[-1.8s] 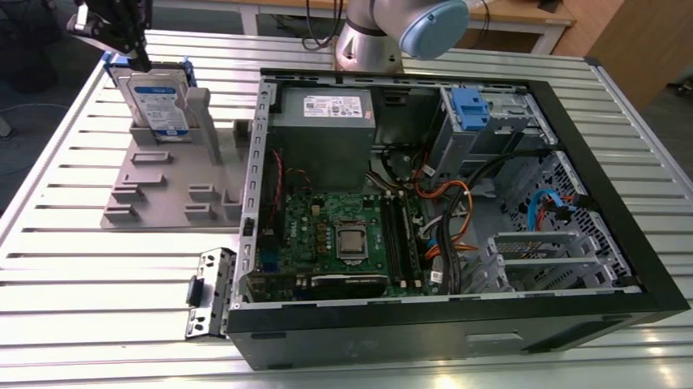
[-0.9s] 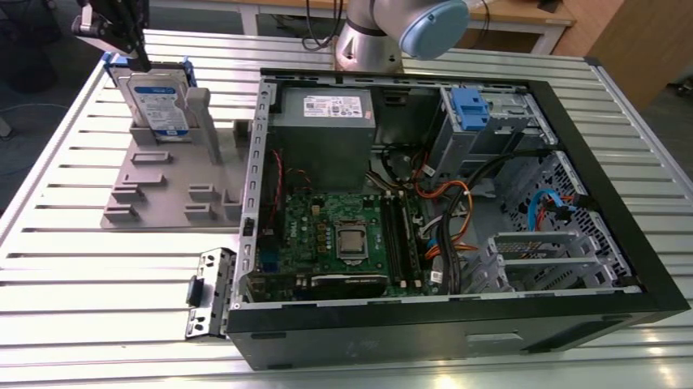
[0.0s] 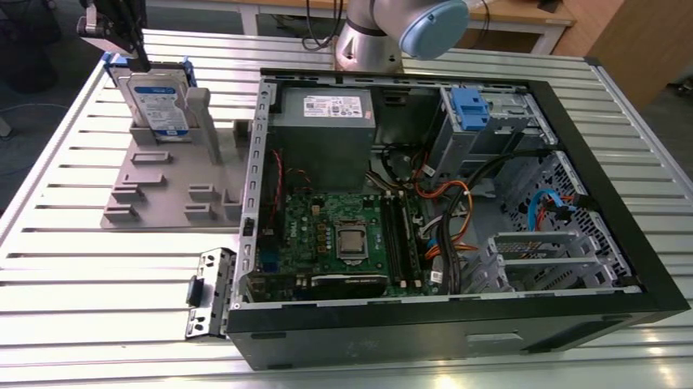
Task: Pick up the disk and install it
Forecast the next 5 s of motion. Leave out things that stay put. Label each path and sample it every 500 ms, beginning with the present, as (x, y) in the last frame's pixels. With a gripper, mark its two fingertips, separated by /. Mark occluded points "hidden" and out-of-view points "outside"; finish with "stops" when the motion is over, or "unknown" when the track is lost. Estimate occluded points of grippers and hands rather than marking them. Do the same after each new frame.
gripper: (146, 72)/(146, 72) (145, 72)/(145, 72) (145, 72)/(145, 72) (145, 72)/(145, 72) (147, 68)/(143, 77) (148, 64)/(142, 80) (148, 63)/(141, 80) stops

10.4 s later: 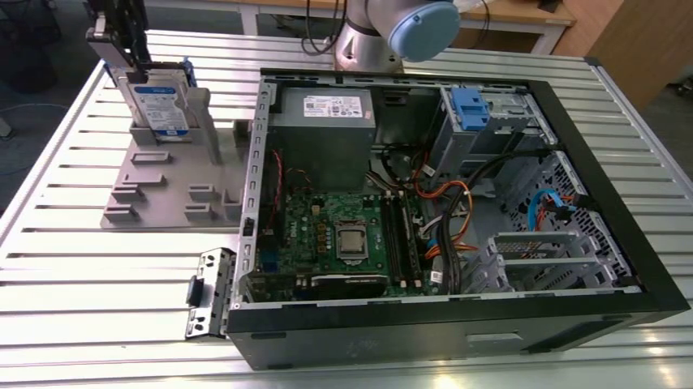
gripper: (149, 69)/(143, 85) (150, 74)/(144, 90) (151, 79)/(145, 95) (152, 82)/(146, 98) stops

